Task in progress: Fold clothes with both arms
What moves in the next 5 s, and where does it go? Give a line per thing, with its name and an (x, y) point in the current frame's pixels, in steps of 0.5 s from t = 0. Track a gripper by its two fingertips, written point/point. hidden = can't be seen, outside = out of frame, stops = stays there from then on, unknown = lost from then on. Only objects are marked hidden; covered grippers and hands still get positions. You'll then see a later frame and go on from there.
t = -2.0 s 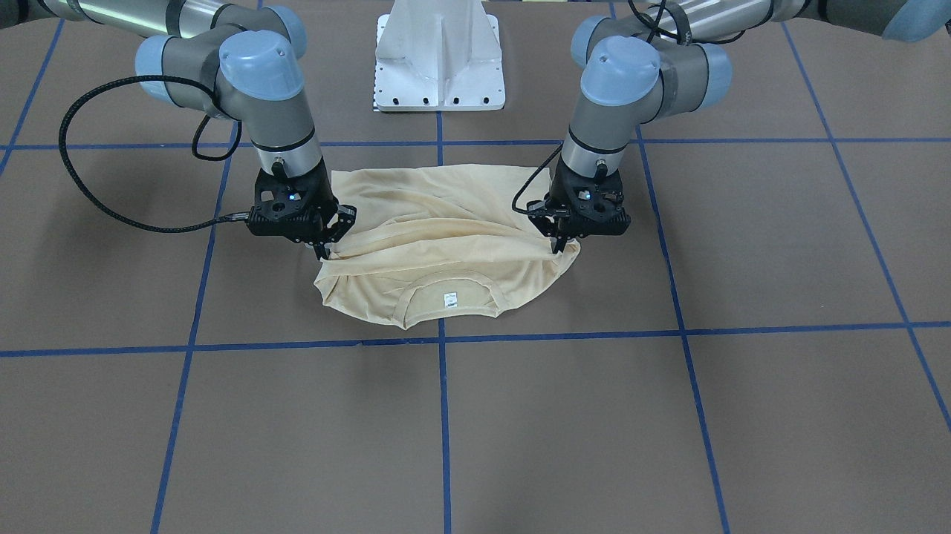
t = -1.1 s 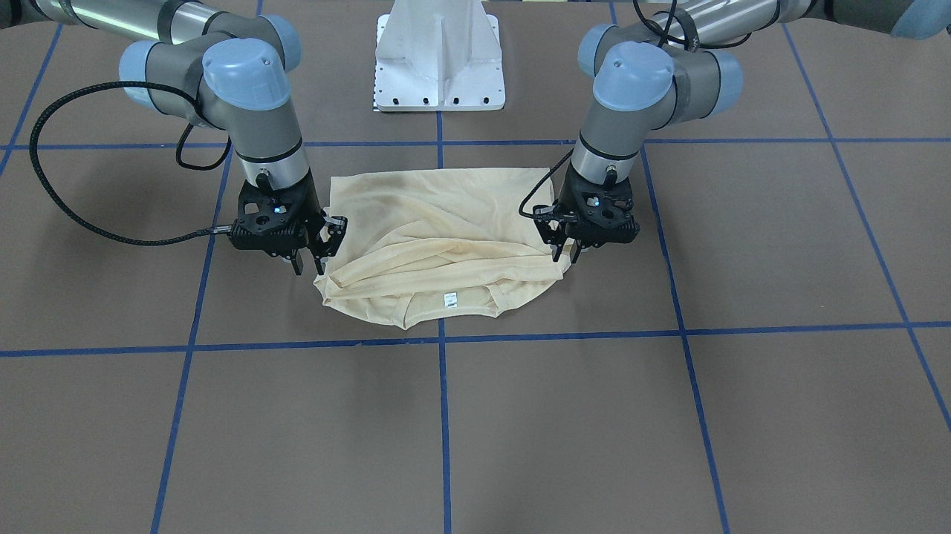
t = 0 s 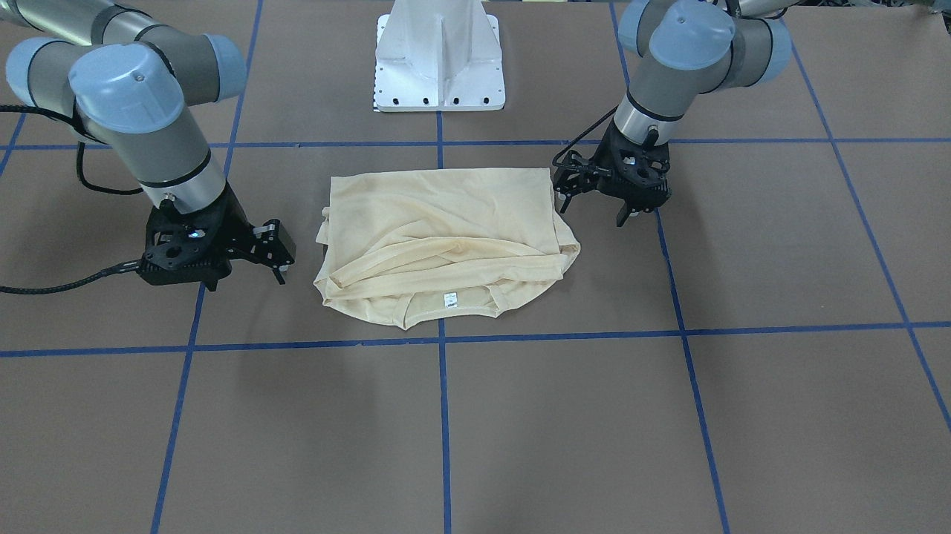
cream T-shirt: (446, 245) (446, 245) (446, 245) (446, 245) (450, 246) (471, 254) (496, 272) (530, 314) (550, 338) stops
robot's left gripper: (609, 212)/(560, 198) (581, 185)/(538, 171) (558, 181)/(523, 171) (544, 180)/(533, 177) (543, 178)/(543, 178) (579, 213)/(579, 212) (616, 302)/(616, 301) (639, 395)/(638, 395) (697, 427)/(666, 419) (741, 403)/(678, 380) (745, 393)/(681, 370)
robot's right gripper: (257, 285)/(192, 293) (244, 289)/(178, 298) (244, 289)/(178, 298) (245, 289)/(179, 298) (245, 290)/(179, 298) (246, 290)/(180, 298) (248, 290)/(183, 297) (248, 289)/(183, 297) (264, 291)/(200, 298) (354, 294)/(294, 298) (436, 305)/(386, 301)

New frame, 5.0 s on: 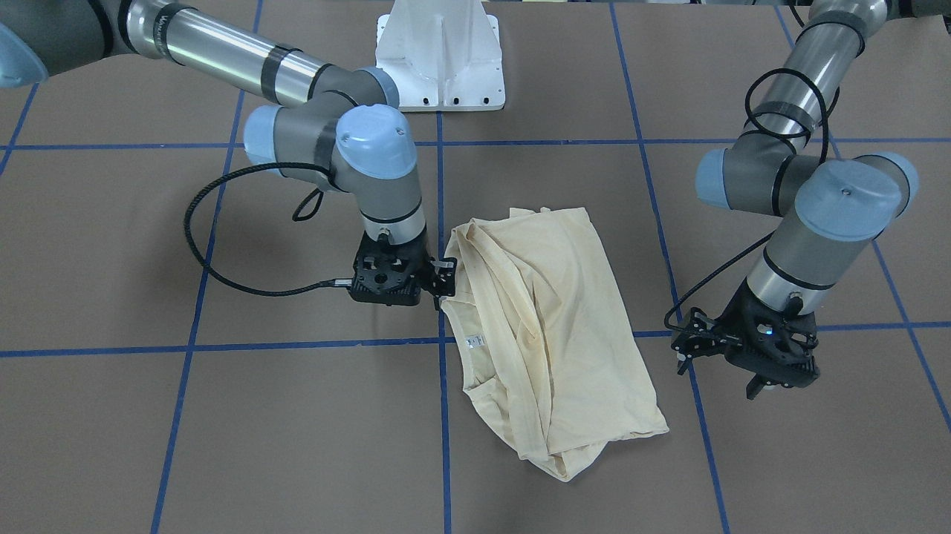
cream T-shirt: (550, 338) (550, 338) (550, 338) (550, 338) (550, 338) (523, 322) (495, 304) (470, 289) (461, 283) (451, 277) (449, 276)
robot's right gripper: (438, 305)/(389, 301) (453, 308)/(424, 305) (453, 306)/(427, 303) (452, 304)/(428, 302) (445, 301)/(439, 300) (444, 298)/(443, 298) (415, 274)/(415, 274) (375, 220)/(374, 220) (358, 216)/(357, 216) (357, 222)/(346, 223) (412, 224)/(370, 225)

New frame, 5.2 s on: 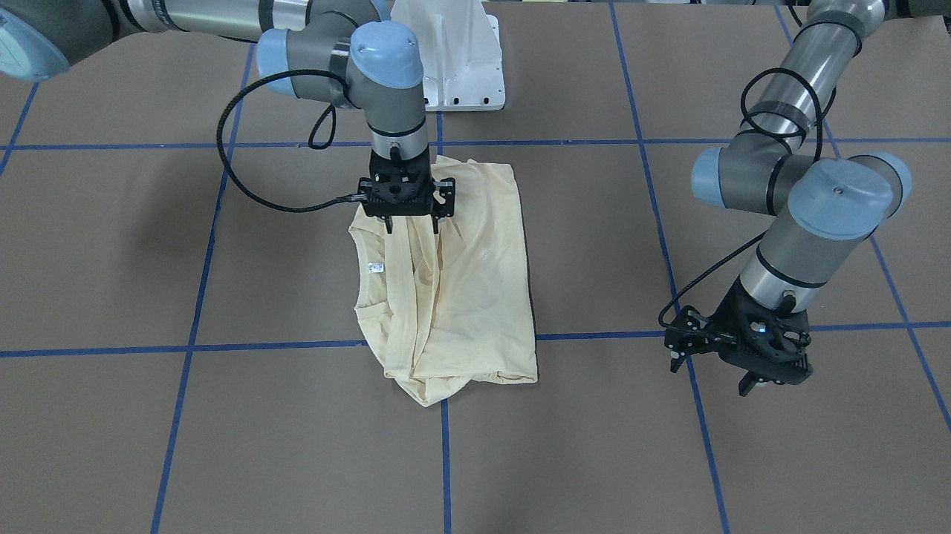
robot's right gripper: (435, 230)/(388, 230) (441, 238)/(419, 237) (437, 239)/(423, 239) (417, 242)/(417, 242) (377, 242)/(377, 242) (363, 244)/(363, 244) (378, 231)/(367, 231) (417, 195)/(379, 192) (416, 187)/(382, 184) (392, 192)/(392, 192) (366, 182)/(366, 182)

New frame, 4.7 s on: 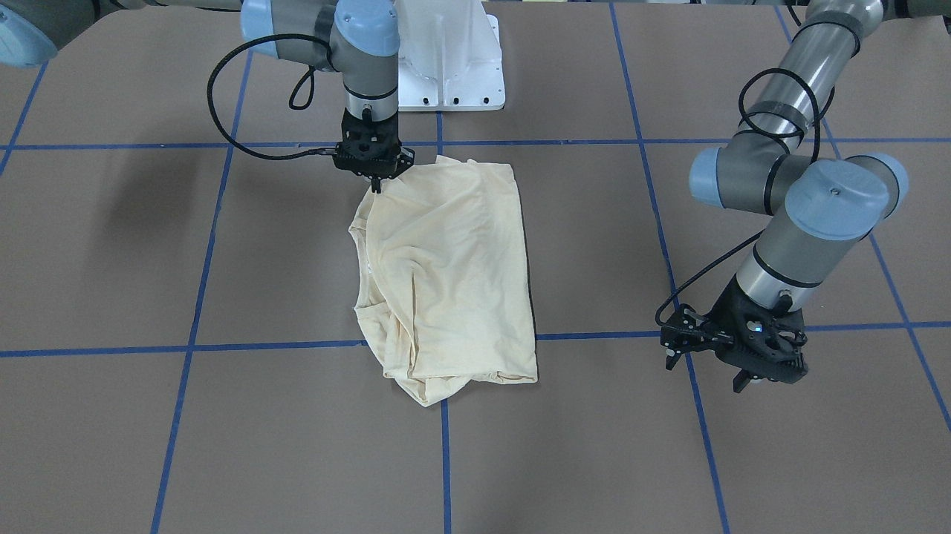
robot's left gripper: (732, 387)/(670, 366) (731, 386)/(669, 365) (716, 376)/(655, 356) (657, 305)/(604, 289) (569, 203)/(524, 192) (529, 168)/(491, 163) (518, 170)/(490, 167) (512, 173)/(486, 170) (501, 173)/(489, 172) (495, 170)/(494, 170) (493, 168)/(492, 167)
robot's right gripper: (378, 191)/(378, 191) (362, 179)/(361, 179) (372, 184)/(346, 182) (374, 197)/(322, 193) (354, 207)/(303, 208) (347, 208)/(297, 210) (348, 208)/(297, 210) (349, 207)/(298, 209) (350, 207)/(299, 209) (356, 212)/(308, 210) (372, 222)/(333, 217)

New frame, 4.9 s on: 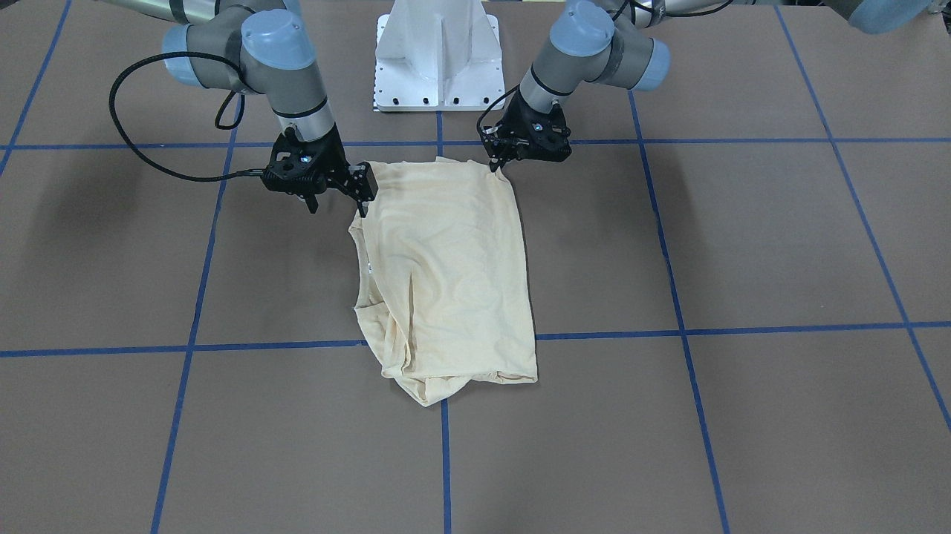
cream T-shirt: (444, 274) (444, 274) (444, 274) (444, 274) (445, 274) (445, 273) (444, 261) (438, 223) (432, 193) (432, 220) (433, 233)
robot's left gripper: (493, 169)/(492, 169) (491, 164)/(491, 164) (492, 164)/(491, 164) (491, 163)/(490, 163) (492, 162)/(491, 162) (489, 155)/(488, 155) (480, 108)/(479, 107) (482, 61)/(481, 61) (491, 95)/(489, 95) (495, 144)/(494, 144) (497, 186)/(495, 186)
robot's right gripper: (370, 221)/(329, 216) (375, 220)/(343, 216) (375, 219)/(348, 216) (368, 219)/(357, 218) (367, 218)/(359, 217) (368, 211)/(367, 211) (371, 162)/(370, 162) (362, 112)/(361, 112) (356, 157)/(355, 156) (358, 203)/(357, 203) (371, 235)/(370, 235)

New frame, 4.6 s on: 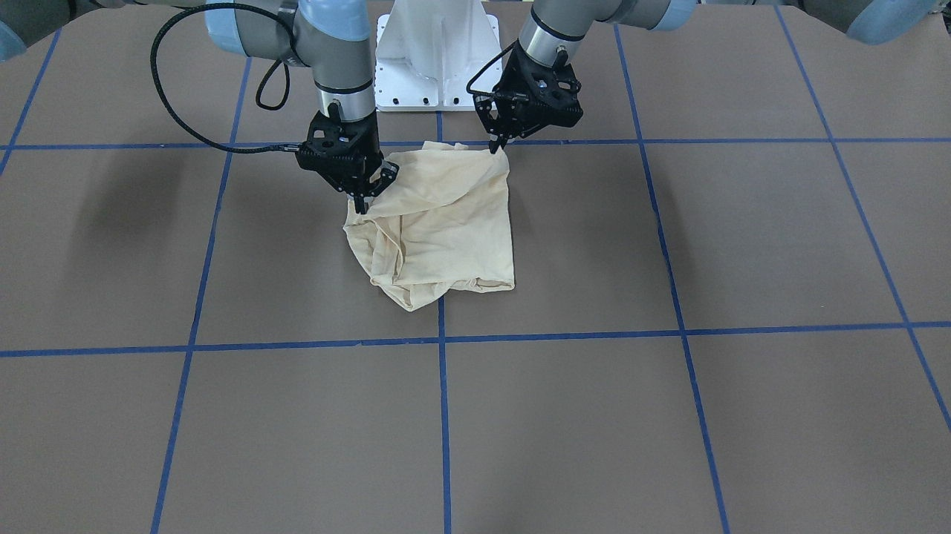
cream T-shirt: (432, 225) (433, 235) (434, 244) (434, 251) stops
robot's left gripper: (495, 152)/(494, 152) (501, 197)/(500, 197) (511, 245)/(510, 245) (518, 266)/(516, 266) (564, 276)/(524, 268) (611, 286)/(558, 270) (614, 286)/(561, 270) (615, 286)/(562, 270) (615, 285)/(562, 269) (615, 284)/(562, 268) (624, 273)/(571, 256)
robot's right gripper: (362, 211)/(361, 211) (370, 241)/(369, 241) (361, 257)/(360, 257) (357, 263)/(352, 262) (393, 256)/(344, 251) (429, 216)/(375, 209) (445, 201)/(397, 191) (445, 246)/(413, 240) (404, 294)/(401, 293) (390, 326)/(357, 322) (369, 323)/(307, 318)

